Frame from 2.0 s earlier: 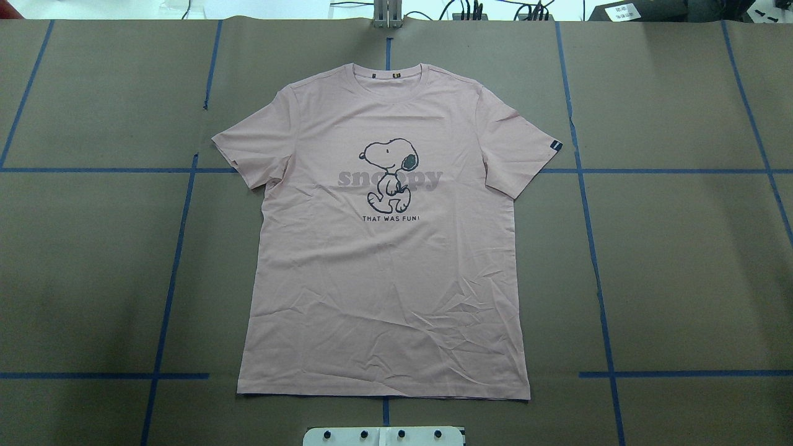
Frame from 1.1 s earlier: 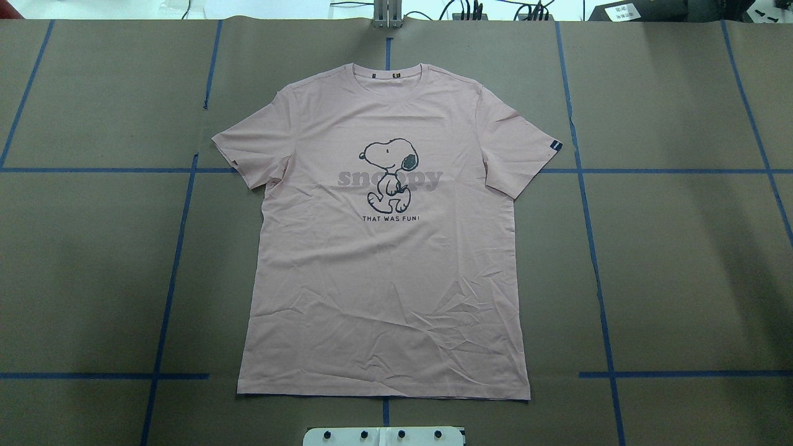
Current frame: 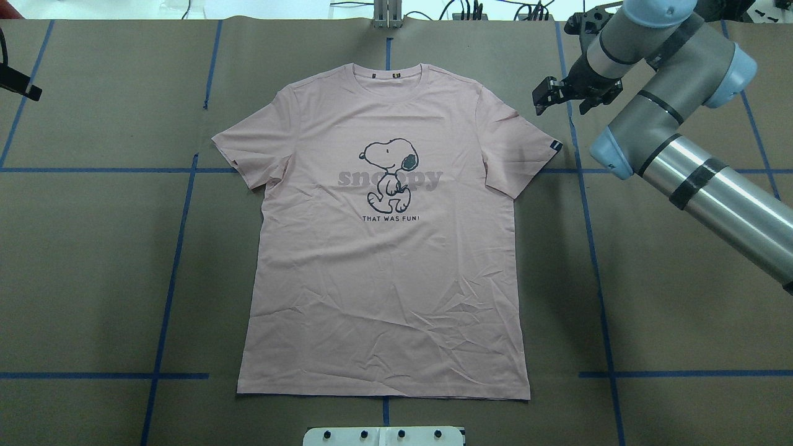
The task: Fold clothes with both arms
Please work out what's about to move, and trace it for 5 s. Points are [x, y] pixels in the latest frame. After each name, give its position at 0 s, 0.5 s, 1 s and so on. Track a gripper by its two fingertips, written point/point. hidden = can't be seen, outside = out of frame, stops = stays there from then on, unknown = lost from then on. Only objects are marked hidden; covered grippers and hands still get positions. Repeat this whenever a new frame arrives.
robot's left gripper: outside/[37, 95] outside/[43, 90] outside/[44, 90] outside/[43, 89] outside/[43, 89] outside/[43, 89] outside/[43, 90] outside/[42, 90] outside/[44, 89] [49, 90]/[93, 95] [165, 127]/[210, 125]
robot's right gripper: [539, 113]/[579, 112] [528, 131]/[567, 129] [529, 138]/[567, 136] [533, 142]/[568, 141] [541, 145]/[557, 144] [541, 140]/[542, 140] [503, 132]/[504, 132] [447, 116]/[447, 116] [426, 110]/[436, 109] [412, 107]/[451, 105] [459, 111]/[505, 114]

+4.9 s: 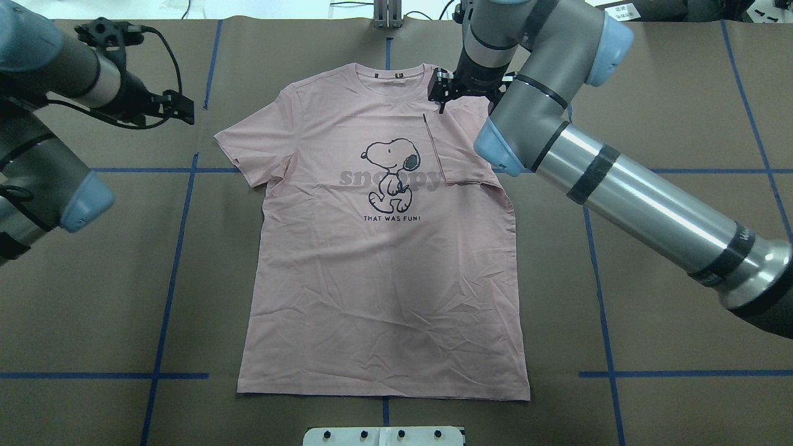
robot's left gripper: [149, 123]/[194, 121] [191, 134]/[232, 130] [203, 138]/[238, 136] [217, 140]/[233, 139] [236, 139]/[237, 139] [295, 123]/[296, 123] [341, 130]/[342, 129] [340, 131]/[367, 120] [301, 160]/[345, 146] [243, 219]/[291, 213] [226, 228]/[276, 222]
robot's right gripper: [445, 111]/[490, 113] [496, 109]/[543, 114] [505, 111]/[552, 116] [506, 112]/[552, 116] [506, 113]/[553, 117] [511, 117]/[557, 121] [513, 120]/[558, 124] [511, 120]/[556, 124] [505, 152]/[551, 159] [509, 246]/[558, 255] [497, 335]/[548, 346]

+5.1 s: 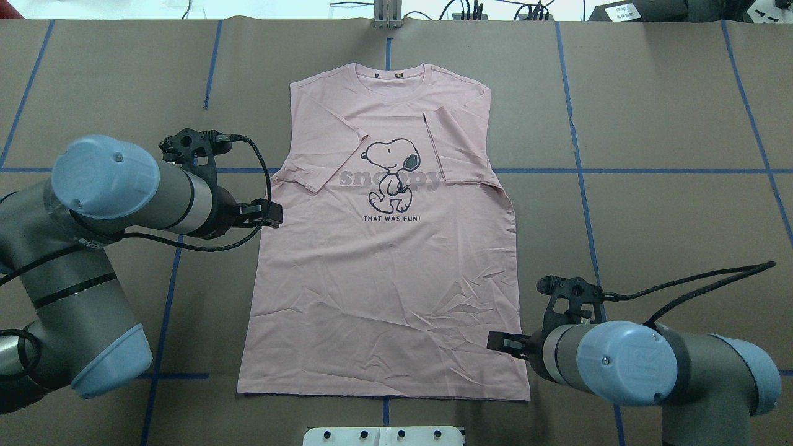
robot's left gripper: [226, 228]/[276, 222] [227, 229]/[276, 223] [227, 229]/[277, 224] [227, 229]/[277, 224] [228, 229]/[278, 223] [229, 229]/[279, 223] [230, 229]/[280, 223] [226, 244]/[275, 235] [212, 327]/[261, 309] [221, 392]/[269, 368] [219, 396]/[266, 373]
robot's right gripper: [499, 340]/[549, 351] [502, 365]/[550, 375] [502, 374]/[550, 383] [504, 383]/[553, 391] [500, 389]/[544, 397] [507, 390]/[535, 395] [523, 386]/[524, 386] [525, 369]/[526, 370] [523, 362]/[524, 363] stops

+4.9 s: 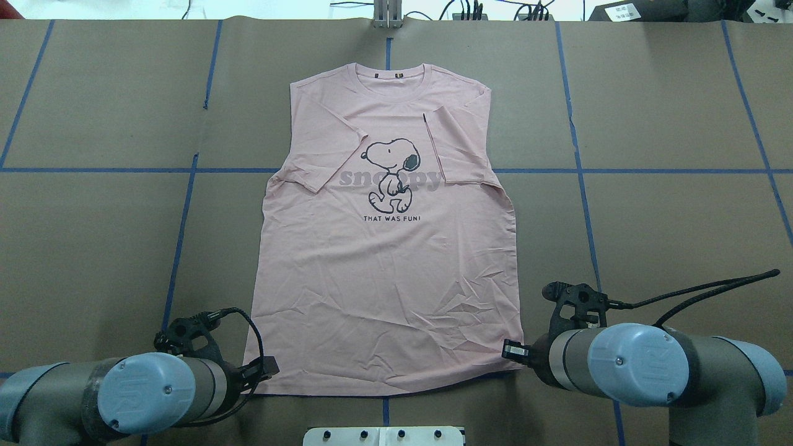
pink Snoopy T-shirt: [387, 234] [387, 234] [387, 234] [387, 233] [388, 237] [393, 247] [390, 278] [388, 239] [387, 208] [386, 193] [385, 186]
robot's left gripper: [219, 397]/[267, 373] [220, 395]/[265, 374] [225, 395]/[265, 375] [245, 384]/[251, 381] [254, 377]/[256, 377] [254, 394]/[256, 393] [241, 428]/[243, 427] [252, 334]/[254, 334] [248, 218]/[249, 217] [252, 143]/[253, 143] [253, 128]/[254, 128]
robot's right gripper: [522, 357]/[523, 357] [522, 356]/[523, 356] [522, 355]/[523, 355] [523, 355]/[524, 355] [525, 355]/[526, 356] [546, 383]/[547, 383] [558, 405]/[559, 405] [529, 281]/[530, 281] [521, 169]/[522, 169] [499, 114]/[500, 115] [500, 104]/[501, 104]

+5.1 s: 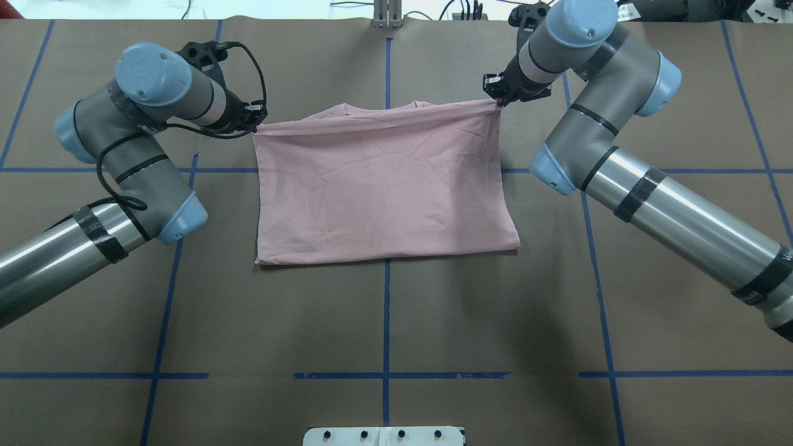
pink Snoopy T-shirt: [385, 186] [386, 185] [387, 186] [387, 186] [387, 186] [387, 186] [387, 186] [387, 186] [387, 187] [396, 195] [436, 247]
robot's left gripper: [253, 128]/[254, 128] [261, 122]/[262, 122] [265, 120]/[267, 119] [248, 122]/[279, 113] [243, 118]/[284, 105] [243, 118]/[284, 105] [245, 118]/[286, 103] stops
robot's right gripper: [500, 103]/[501, 103] [495, 96]/[496, 96] [491, 94]/[496, 94] [479, 96]/[511, 99] [479, 150]/[520, 161] [484, 207]/[527, 218] [484, 231]/[528, 240] [490, 233]/[526, 240] [506, 238]/[509, 238] [525, 257]/[525, 257] [557, 364]/[557, 364]

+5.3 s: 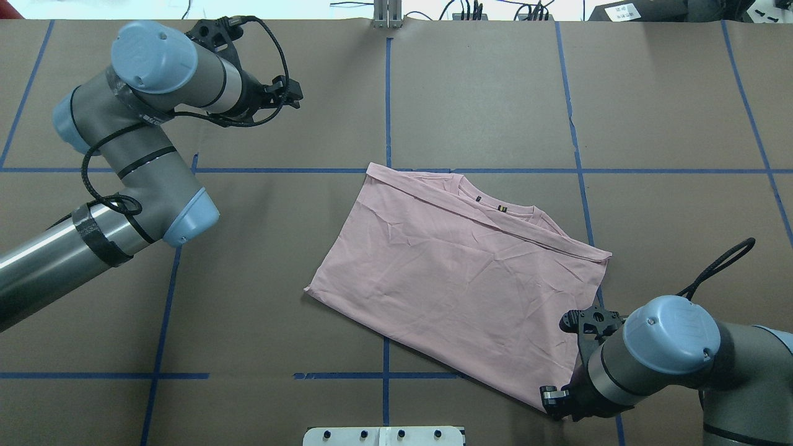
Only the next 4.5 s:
pink Snoopy T-shirt: [462, 281] [462, 281] [462, 281] [462, 281] [462, 281] [462, 281] [456, 278] [428, 265] [399, 240] [386, 214]
robot's left gripper: [255, 120]/[297, 106] [278, 208]/[320, 187] [300, 302]/[339, 275] [302, 313]/[338, 286] [297, 305]/[332, 279] [301, 302]/[329, 281] [317, 287]/[317, 286] [291, 221]/[292, 220] [298, 141]/[299, 140] [318, 94]/[318, 93]
robot's right gripper: [557, 413]/[567, 413] [522, 361]/[569, 370] [517, 310]/[568, 322] [518, 304]/[568, 317] [518, 303]/[568, 316] [518, 303]/[569, 316] [518, 303]/[569, 316] [518, 301]/[569, 314] [521, 294]/[571, 307] [522, 289]/[572, 303]

